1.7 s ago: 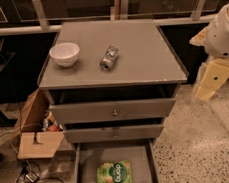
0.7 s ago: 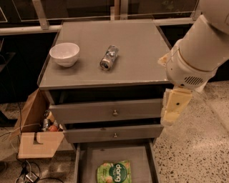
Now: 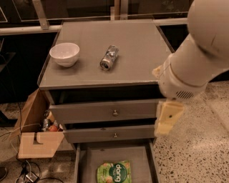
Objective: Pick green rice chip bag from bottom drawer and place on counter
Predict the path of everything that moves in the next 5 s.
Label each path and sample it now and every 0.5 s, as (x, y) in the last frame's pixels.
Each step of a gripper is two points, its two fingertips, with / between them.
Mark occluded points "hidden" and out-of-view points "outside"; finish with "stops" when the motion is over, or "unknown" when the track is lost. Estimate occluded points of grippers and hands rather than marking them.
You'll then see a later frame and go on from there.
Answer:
robot gripper: (152, 73)/(159, 135) (145, 88)/(150, 150) (137, 103)/(141, 165) (131, 114)/(133, 174) (123, 127)/(125, 182) (122, 128)/(124, 182) (120, 135)/(121, 182) (119, 140)/(120, 182) (119, 142)/(119, 182) (119, 144)/(119, 182) (121, 144)/(120, 182)

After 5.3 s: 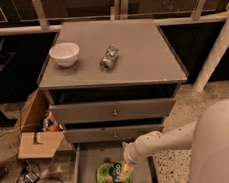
robot gripper: (122, 143)/(121, 180) (122, 145)/(121, 182) (125, 147)/(122, 182) (128, 151)/(124, 182) (127, 155)/(123, 182) (123, 155)/(120, 182) (121, 153)/(117, 182) (120, 154)/(116, 182) (120, 156)/(115, 182) (119, 157)/(114, 182) (118, 159)/(113, 182)

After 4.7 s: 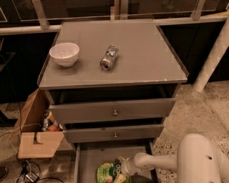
green rice chip bag: (114, 174) (114, 174) (113, 175) (113, 175) (113, 175) (113, 176) (115, 175) (117, 171) (120, 168) (123, 166) (130, 164)
robot gripper: (119, 158)/(114, 182) (117, 159)/(113, 182) (115, 161)/(111, 182) (113, 164)/(110, 182) (113, 165)/(110, 182) (113, 166)/(110, 182) (115, 165)/(111, 179) (118, 161)/(114, 174) (120, 158)/(117, 170) (123, 156)/(119, 168) (130, 153)/(126, 165)

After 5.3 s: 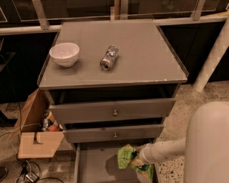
green rice chip bag: (136, 161) (144, 159) (148, 157) (152, 153) (157, 149) (163, 144) (170, 139) (171, 136) (176, 129) (190, 114) (187, 110)
robot gripper: (136, 150)/(131, 163) (143, 148)/(139, 161) (147, 147)/(143, 159) (152, 142)/(148, 155) (157, 137)/(152, 151) (162, 132)/(158, 146) (170, 127)/(165, 141) (171, 123)/(165, 138) (176, 117)/(170, 133) (189, 102)/(182, 120) (187, 99)/(180, 117)

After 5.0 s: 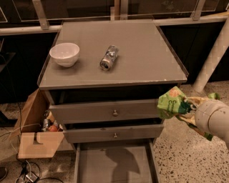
green rice chip bag: (187, 110) (190, 95) (192, 79) (192, 64) (184, 50) (173, 46) (161, 48) (152, 53) (147, 58) stops
robot gripper: (187, 99)/(180, 117) (189, 83)/(182, 101) (192, 67)/(184, 85) (191, 51)/(183, 70) (186, 36)/(177, 54) (175, 32)/(167, 50) (161, 34)/(155, 51) (152, 39)/(147, 55) (148, 43)/(142, 59) stops

